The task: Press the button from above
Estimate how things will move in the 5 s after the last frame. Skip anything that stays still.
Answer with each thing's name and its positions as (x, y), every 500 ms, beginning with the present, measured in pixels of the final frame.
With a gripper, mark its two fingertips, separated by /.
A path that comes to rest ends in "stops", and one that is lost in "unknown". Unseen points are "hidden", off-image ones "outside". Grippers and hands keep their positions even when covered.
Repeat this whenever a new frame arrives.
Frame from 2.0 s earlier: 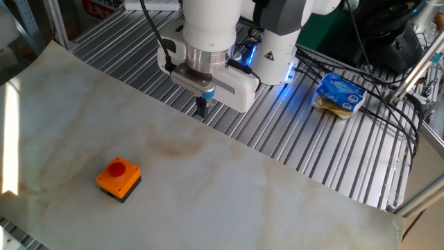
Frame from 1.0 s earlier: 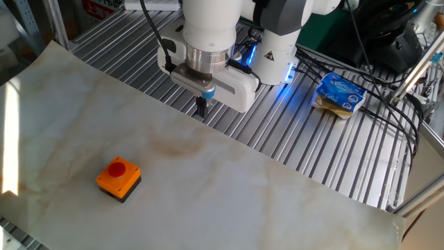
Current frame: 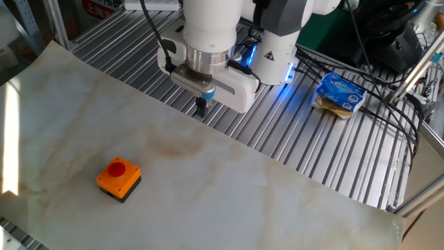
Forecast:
gripper: (202, 114)/(202, 114) (200, 117)/(200, 117) (193, 122)/(193, 122) (182, 128)/(182, 128) (169, 134)/(169, 134) (156, 136)/(156, 136) (149, 136)/(149, 136) (143, 140)/(143, 140) (134, 145)/(134, 145) (122, 149)/(122, 149) (121, 150)/(121, 150)

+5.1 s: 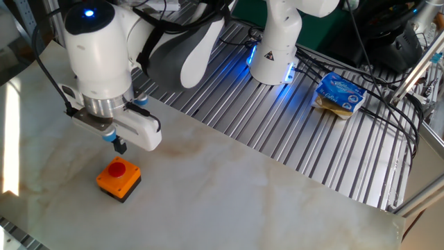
gripper: (121, 151)/(121, 151) (120, 154)/(120, 154) (121, 157)/(121, 157) (122, 161)/(122, 161) (123, 162)/(123, 162) (124, 164)/(124, 164) stops

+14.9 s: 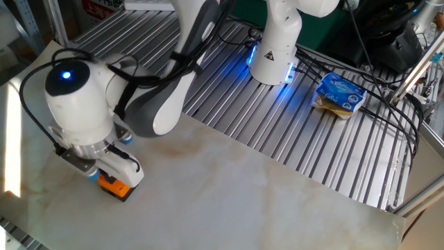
gripper: (112, 180)/(112, 180) (108, 174)/(108, 174) (110, 171)/(110, 171) (124, 163)/(124, 163) (124, 162)/(124, 162) (123, 163)/(123, 163) (122, 163)/(122, 163) (119, 165)/(119, 165) stops

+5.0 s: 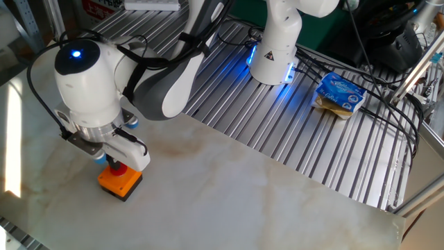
gripper: (116, 166)/(116, 166) (116, 166)/(116, 166) (118, 168)/(118, 168) (117, 171)/(117, 171) (117, 170)/(117, 170) (117, 170)/(117, 170) (117, 169)/(117, 169) (114, 161)/(114, 161) (117, 148)/(117, 148) (131, 134)/(131, 134) (135, 130)/(135, 130)

